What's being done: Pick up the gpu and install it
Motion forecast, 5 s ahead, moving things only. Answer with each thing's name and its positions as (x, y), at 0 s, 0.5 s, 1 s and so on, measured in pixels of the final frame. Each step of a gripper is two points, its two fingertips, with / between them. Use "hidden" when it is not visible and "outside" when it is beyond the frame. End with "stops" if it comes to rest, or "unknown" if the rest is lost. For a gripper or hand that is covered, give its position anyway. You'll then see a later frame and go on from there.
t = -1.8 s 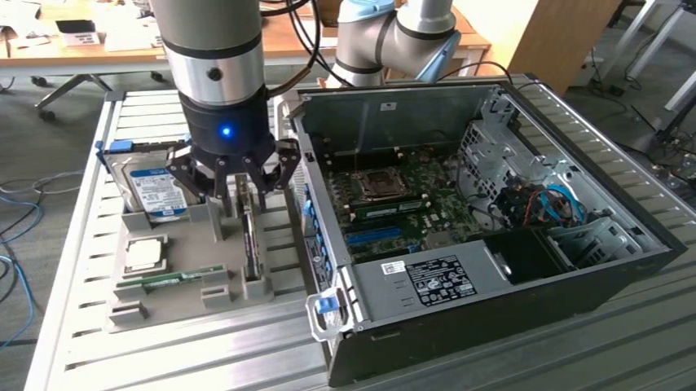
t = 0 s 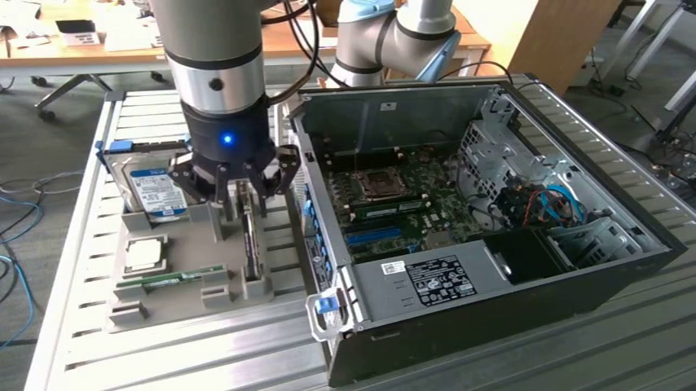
gripper: (262, 215)/(231, 218) (262, 217)/(232, 221) (262, 219)/(232, 222) (262, 219)/(232, 223) (263, 222)/(233, 225) (263, 226)/(233, 230) stops

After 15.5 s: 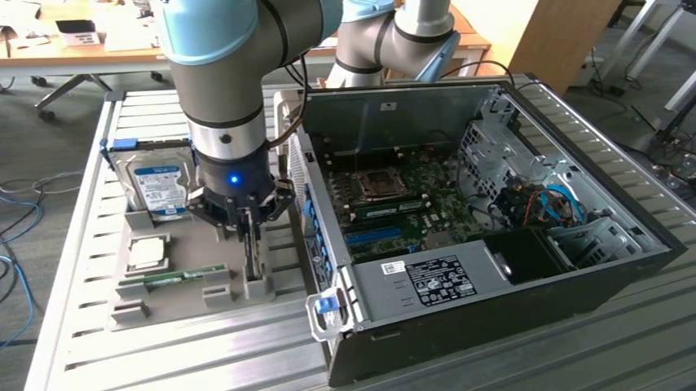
graphics card: (251, 237) (251, 237) (251, 237) (251, 237) (251, 235) (251, 233) (250, 230) (249, 226) (249, 223) (248, 219) (247, 217)
gripper: (256, 237)/(244, 239) (256, 237)/(243, 239) (256, 237)/(243, 239) (256, 237)/(243, 239) (255, 236)/(243, 237) (255, 233)/(243, 234) (254, 229)/(242, 231) (254, 225)/(241, 227) (254, 222)/(241, 224) (253, 219)/(240, 220) (253, 216)/(240, 218)

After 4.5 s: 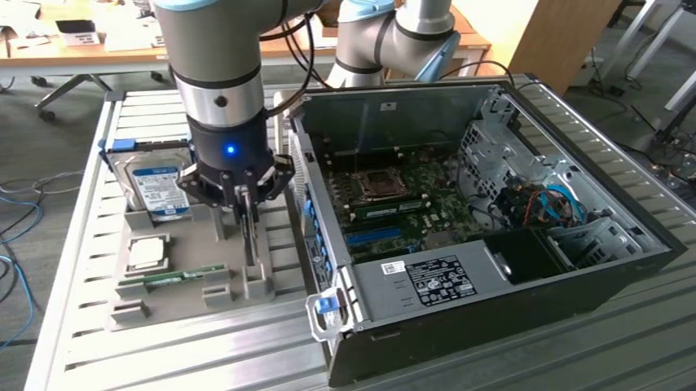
graphics card: (248, 219) (247, 217) (246, 213) (245, 209) (244, 203) (243, 198) (242, 192) (241, 186) (241, 181) (240, 176) (240, 172)
gripper: (253, 219)/(240, 220) (253, 216)/(240, 218) (252, 213)/(239, 215) (252, 208)/(238, 210) (251, 202)/(237, 204) (250, 196)/(237, 198) (250, 191)/(235, 192) (249, 185)/(235, 187) (248, 180)/(234, 181) (248, 174)/(233, 176) (247, 171)/(232, 172)

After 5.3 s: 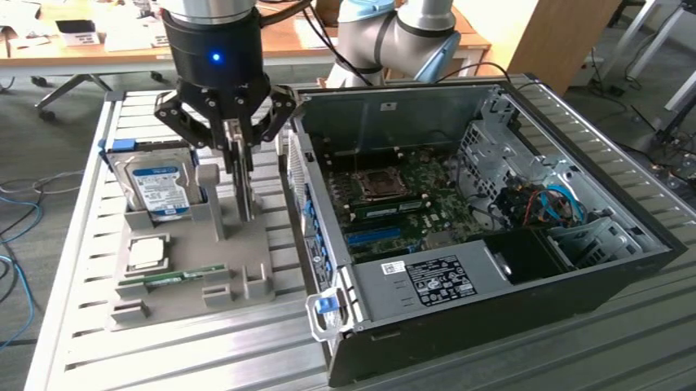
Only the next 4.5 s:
graphics card: (239, 169) (238, 166) (238, 163) (237, 159) (237, 155) (236, 151) (236, 147) (234, 137) (233, 128) (232, 119)
gripper: (247, 169)/(232, 170) (246, 166)/(231, 167) (246, 161)/(231, 163) (245, 157)/(230, 159) (245, 155)/(230, 157) (245, 155)/(229, 156) (244, 147)/(228, 148) (243, 137)/(227, 138) (242, 127)/(225, 128) (241, 121)/(224, 122)

